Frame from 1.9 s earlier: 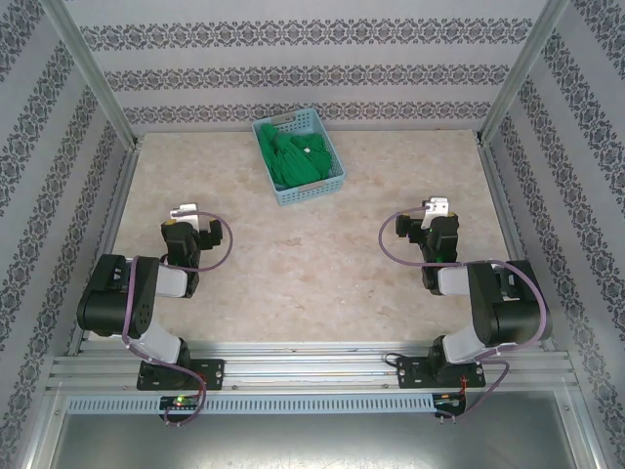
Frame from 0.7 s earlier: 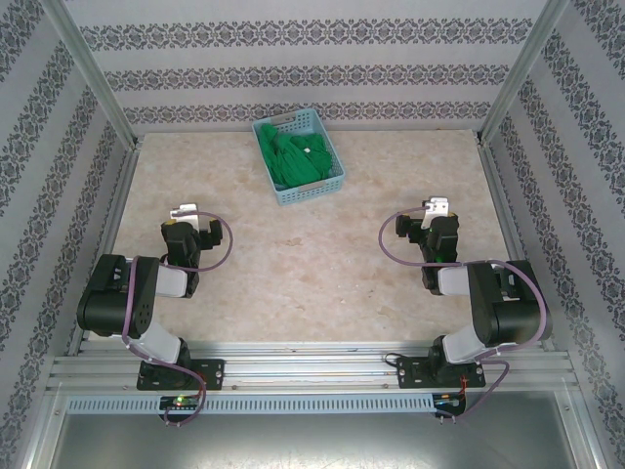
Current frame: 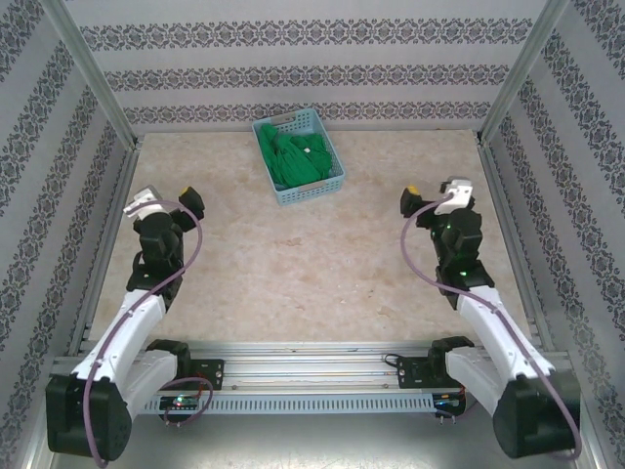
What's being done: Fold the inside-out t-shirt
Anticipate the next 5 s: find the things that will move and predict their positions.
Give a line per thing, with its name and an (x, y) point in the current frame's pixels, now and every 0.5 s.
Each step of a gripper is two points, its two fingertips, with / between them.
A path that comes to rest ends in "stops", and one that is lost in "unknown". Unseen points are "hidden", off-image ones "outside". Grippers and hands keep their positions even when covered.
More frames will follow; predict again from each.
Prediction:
light blue plastic basket: (298, 157) (298, 157) (298, 157) (297, 157) (278, 159) (187, 173) (174, 176) stops
green t-shirt: (295, 157) (295, 157) (295, 157) (294, 158) (276, 160) (196, 171) (208, 156) (308, 179) (325, 246) (323, 261) (323, 260)
robot's left gripper: (154, 208)/(186, 190) (210, 187)/(241, 176) (276, 167)/(306, 161) (286, 165)/(309, 160) (269, 166)/(270, 166) (171, 177)/(173, 176) (198, 125)/(200, 124) (287, 116)/(289, 117) (269, 234)/(290, 233) (270, 233)/(290, 233) (279, 239)/(279, 239)
robot's right gripper: (413, 187)/(450, 190) (417, 197)/(447, 210) (386, 204)/(417, 212) (390, 208)/(421, 217) (395, 209)/(428, 219) (395, 212)/(428, 223) (397, 214)/(428, 225) (395, 214)/(427, 224) (380, 223)/(411, 231) (356, 251)/(385, 255) (352, 257)/(352, 257)

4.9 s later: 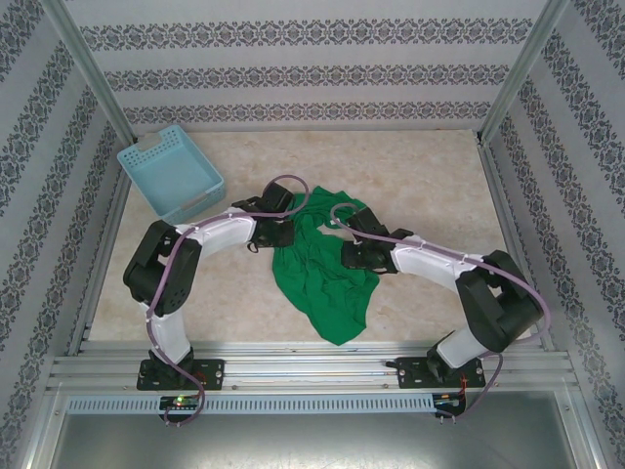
green t-shirt: (323, 261) (324, 256) (330, 236) (341, 226) (347, 226) (349, 226) (350, 223) (336, 233) (330, 236) stops
robot's left gripper: (282, 239)/(284, 239) (258, 227)/(258, 227) (240, 204)/(240, 204) (257, 154)/(269, 153) (324, 254)/(344, 271) (340, 270)/(354, 282) (306, 237)/(307, 237) (262, 206)/(263, 206) (264, 222)/(264, 222) (260, 221)/(261, 221) (258, 221)/(258, 221)
robot's right gripper: (346, 257)/(354, 258) (377, 228)/(378, 228) (400, 200)/(400, 200) (426, 189)/(427, 189) (415, 194)/(416, 194) (423, 198)/(423, 198) (456, 210)/(456, 211) (427, 234)/(428, 234) (389, 233)/(412, 240) (372, 255)/(396, 257) (415, 238)/(435, 248)

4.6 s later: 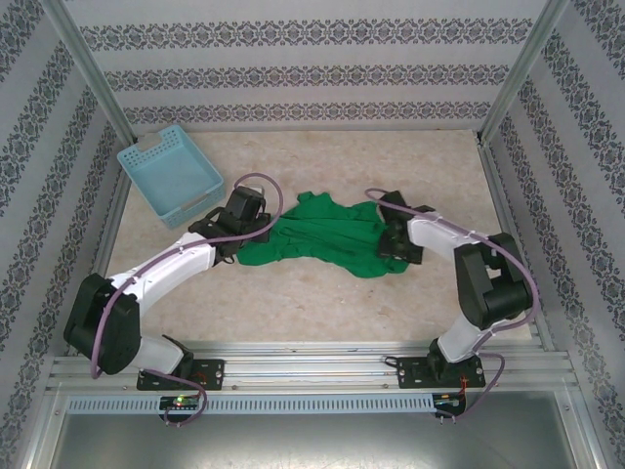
green t-shirt: (327, 235) (327, 235) (327, 235) (328, 235) (330, 234) (334, 225) (327, 208) (327, 228) (328, 238) (330, 248) (330, 250)
robot's left gripper: (258, 221)/(259, 221) (258, 222)/(259, 222) (263, 222)/(263, 222) (265, 223)/(265, 223) (265, 223)/(265, 223) (255, 186)/(255, 186) (216, 155)/(216, 155) (228, 138)/(228, 138) (268, 177)/(269, 177) (269, 154)/(278, 155) (269, 175)/(287, 178)
robot's right gripper: (388, 254)/(410, 258) (414, 238)/(434, 248) (402, 237)/(426, 247) (377, 245)/(399, 252) (377, 260)/(381, 261) (409, 209)/(410, 210) (457, 177)/(458, 177) (464, 160)/(464, 161) (407, 183)/(408, 183) (397, 169)/(397, 170) (399, 168)/(400, 169)

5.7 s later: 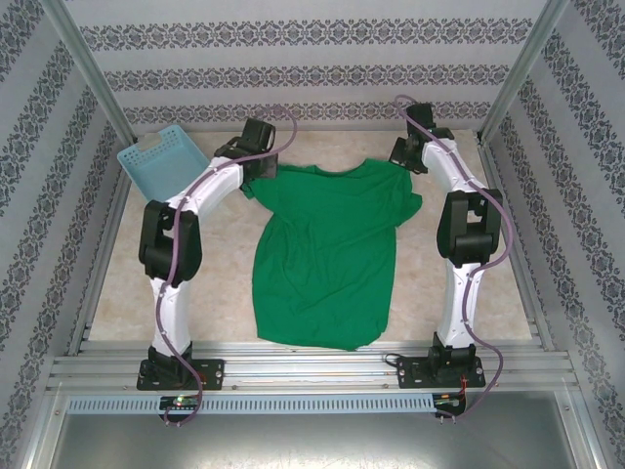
green t-shirt: (329, 246) (326, 217) (326, 217) (325, 217) (325, 217) (325, 217) (325, 217) (325, 216) (325, 213) (326, 208) (326, 204)
robot's left gripper: (262, 166)/(262, 166) (246, 148)/(252, 148) (245, 172)/(268, 172) (268, 248)/(287, 248) (276, 252)/(296, 252) (317, 277)/(337, 292) (320, 299)/(335, 313) (325, 301)/(330, 306) (329, 277)/(329, 277) (328, 246)/(328, 246) (331, 231)/(331, 231)
robot's right gripper: (405, 162)/(405, 162) (390, 134)/(400, 138) (384, 180)/(407, 187) (369, 257)/(390, 262) (390, 252)/(405, 259) (395, 245)/(419, 256) (399, 255)/(422, 267) (399, 259)/(423, 271) (379, 259)/(402, 267) (328, 284)/(347, 279) (308, 278)/(326, 267)

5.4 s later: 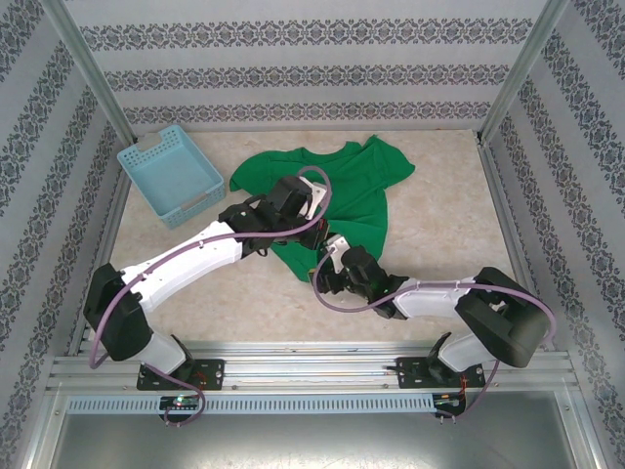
green t-shirt: (326, 200) (328, 200) (331, 200) (333, 195) (334, 191) (333, 195) (332, 203) (325, 202) (318, 211) (313, 230) (319, 242)
robot's left gripper: (324, 228)/(324, 228) (311, 225)/(311, 225) (324, 224)/(324, 224) (339, 204)/(339, 204) (342, 189)/(342, 189) (315, 171)/(315, 171) (318, 178)/(319, 178) (339, 173)/(340, 173) (321, 156)/(321, 156) (241, 156)/(242, 156) (252, 215)/(265, 214)
robot's right gripper: (312, 270)/(332, 258) (324, 264)/(347, 251) (321, 251)/(344, 239) (323, 212)/(347, 207) (324, 199)/(350, 199) (326, 212)/(351, 213) (322, 203)/(347, 204) (319, 209)/(345, 208) (328, 219)/(329, 219) (322, 231)/(323, 231) (325, 237)/(325, 236)

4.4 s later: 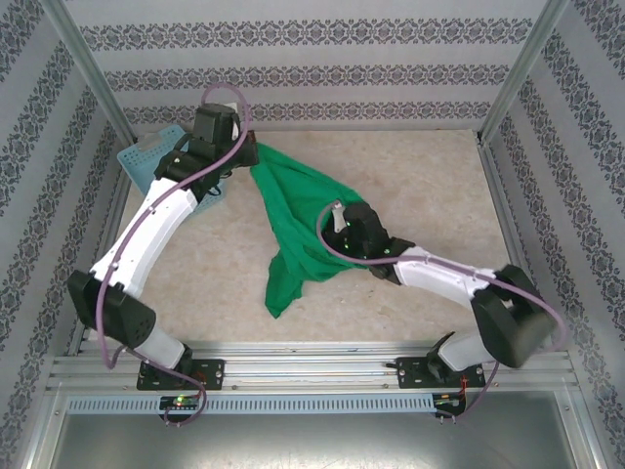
green t-shirt: (312, 228) (317, 239) (325, 252) (325, 259) (310, 253) (313, 258) (313, 259) (312, 252) (304, 231) (308, 253) (313, 255)
robot's left gripper: (249, 143)/(249, 143) (252, 204)/(260, 203) (299, 233)/(318, 238) (316, 234)/(316, 234) (273, 225)/(274, 225) (262, 239)/(265, 238) (312, 230)/(329, 232) (308, 235)/(309, 235) (270, 184)/(271, 184) (283, 240)/(283, 240) (280, 251)/(280, 251)
robot's right gripper: (320, 228)/(320, 227) (324, 236)/(325, 235) (321, 239)/(322, 239) (320, 244)/(320, 244) (330, 237)/(331, 237) (355, 251)/(355, 251) (344, 257)/(345, 257) (353, 259)/(353, 258) (365, 250)/(366, 250) (345, 261)/(365, 256) (314, 249)/(333, 244)

